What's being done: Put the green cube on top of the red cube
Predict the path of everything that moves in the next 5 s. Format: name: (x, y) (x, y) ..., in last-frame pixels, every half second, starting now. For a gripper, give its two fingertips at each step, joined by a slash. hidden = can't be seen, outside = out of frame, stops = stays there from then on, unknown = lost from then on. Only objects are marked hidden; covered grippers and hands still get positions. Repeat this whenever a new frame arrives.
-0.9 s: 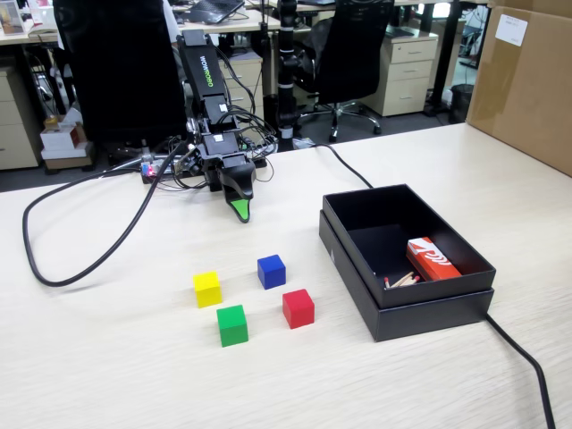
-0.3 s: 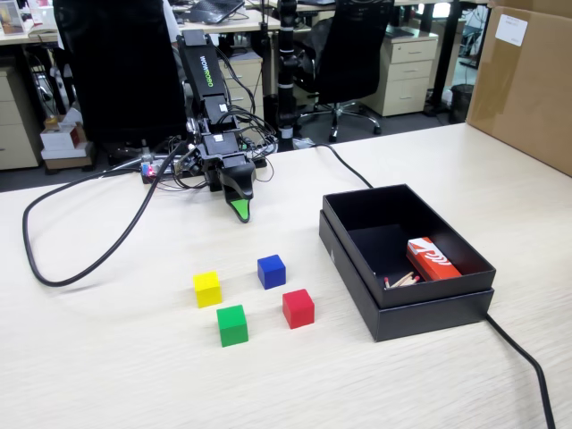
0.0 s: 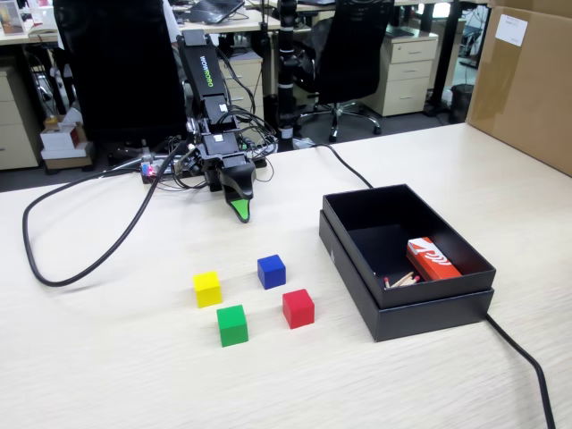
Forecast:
black robot gripper: (248, 198)/(245, 221) (248, 198)/(245, 221) (248, 198)/(245, 221) (248, 198)/(245, 221) (250, 198)/(246, 221) (251, 191)/(245, 206) (237, 204)/(235, 219) (231, 287)/(231, 278) (233, 323)/(231, 304) (237, 336)/(233, 314) (241, 336)/(236, 315)

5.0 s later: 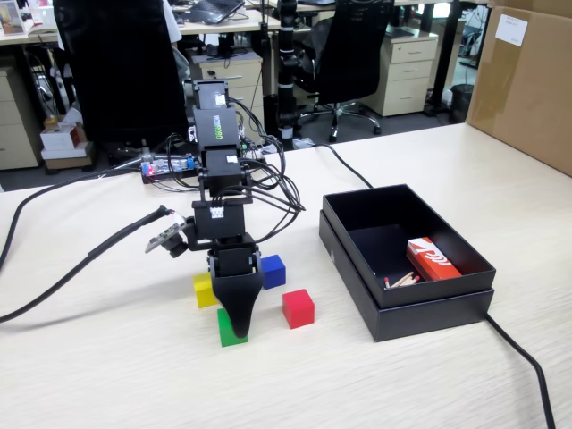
green cube: (232, 325) (234, 319) (232, 309) (273, 272) (295, 264) (295, 282) (294, 288) stops
black robot gripper: (241, 336)/(236, 315) (245, 334)/(239, 315) (244, 325)/(238, 306) (286, 285)/(276, 268) (310, 275)/(298, 258) (309, 292)/(296, 274) (315, 288)/(299, 274) (300, 240)/(285, 238) (267, 167)/(259, 181) (233, 195)/(233, 201) (240, 198)/(237, 223)

